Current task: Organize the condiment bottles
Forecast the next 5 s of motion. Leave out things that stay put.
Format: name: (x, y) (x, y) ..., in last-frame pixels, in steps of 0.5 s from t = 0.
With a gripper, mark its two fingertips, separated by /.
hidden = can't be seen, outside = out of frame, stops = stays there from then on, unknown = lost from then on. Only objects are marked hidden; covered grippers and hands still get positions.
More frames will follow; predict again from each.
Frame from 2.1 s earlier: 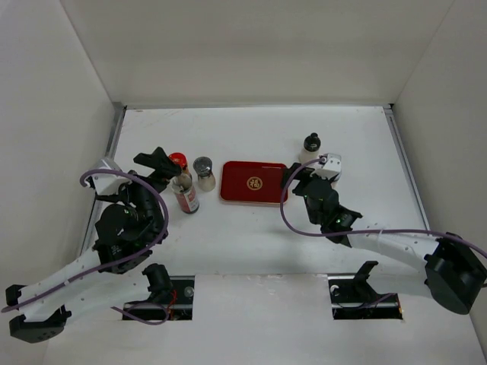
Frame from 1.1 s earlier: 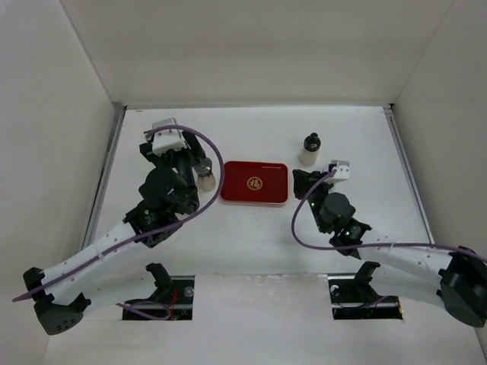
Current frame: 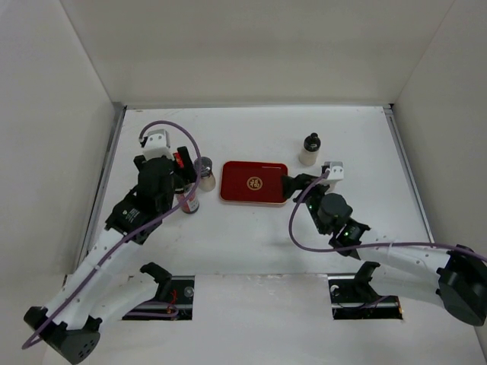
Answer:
tall black-capped bottle with red label: (184, 190) (184, 190) (182, 190) (189, 186) (215, 172) (237, 161) (238, 158) stops
robot's left gripper: (164, 167)/(190, 162) (171, 165)/(185, 162) (171, 165)/(180, 163) (166, 157)/(176, 155) (214, 139)/(225, 139) (232, 129)/(242, 129) (233, 128)/(242, 128) (225, 128)/(246, 128) (175, 139)/(204, 130) (162, 165)/(187, 155) (166, 164)/(182, 156)
robot's right gripper: (282, 175)/(301, 174) (282, 174)/(301, 173) (283, 174)/(302, 172) (286, 171)/(305, 170) (292, 169)/(311, 170) stops

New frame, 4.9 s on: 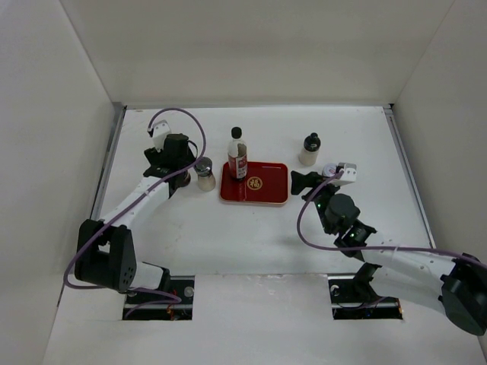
red-lidded sauce jar: (179, 169) hidden hidden hidden hidden hidden (233, 181) (233, 181) (233, 181) (233, 181) hidden
glass grinder with grey top: (204, 173) (204, 173) (204, 173) (204, 173) (204, 173) (204, 173) (204, 173) hidden hidden hidden (250, 172)
robot's left gripper: (165, 165)/(183, 156) (165, 167)/(182, 159) (159, 181)/(177, 173) (195, 193)/(216, 193) (238, 167)/(258, 170) (224, 168)/(243, 170) (223, 174)/(243, 175) (188, 161)/(212, 155) (189, 170)/(212, 165) (189, 166)/(207, 163) (230, 153)/(251, 154)

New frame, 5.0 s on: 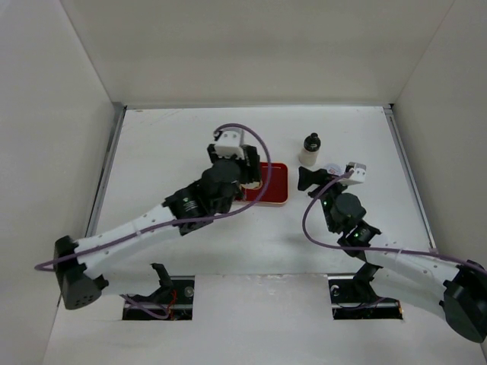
glass grinder with grey top: (250, 172) hidden hidden hidden (257, 182) stops
small white-lidded jar: (329, 178) (329, 178) (329, 178) (329, 178) (329, 178) (329, 178) (329, 178) (327, 177) (286, 158) (277, 164) (275, 167)
robot's left gripper: (235, 154)/(256, 156) (253, 164)/(271, 167) (251, 173)/(269, 176) (247, 171)/(273, 175) (221, 164)/(247, 164) (176, 195)/(200, 185) stops
robot's right gripper: (301, 166)/(320, 170) (310, 164)/(328, 170) (310, 164)/(328, 170) (312, 164)/(330, 170) (319, 170)/(326, 173) (318, 157)/(342, 164) (320, 170)/(344, 175) (319, 168)/(337, 171) (282, 147)/(299, 148) (271, 156)/(288, 156) (268, 152)/(290, 153)

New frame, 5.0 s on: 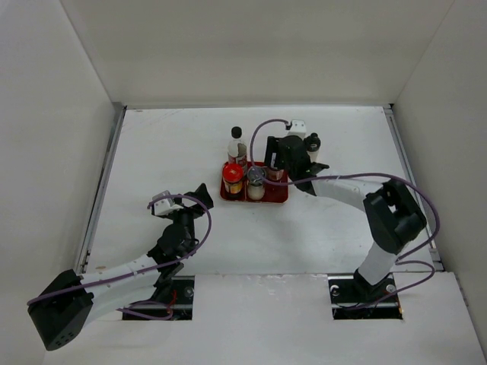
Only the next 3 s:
white shaker with black cap: (310, 150) (310, 150) (310, 150) hidden (278, 183) stops
robot's left gripper: (179, 193)/(203, 183) (180, 194)/(204, 184) (181, 196)/(206, 186) (183, 195)/(208, 187) (183, 195)/(208, 187) (184, 195)/(209, 187) (202, 187)/(229, 181)
robot's right gripper: (268, 154)/(290, 154) (305, 136)/(329, 142) (304, 142)/(321, 145) (290, 160)/(307, 162) (273, 176)/(290, 176) (275, 170)/(298, 172) (316, 173)/(339, 181)

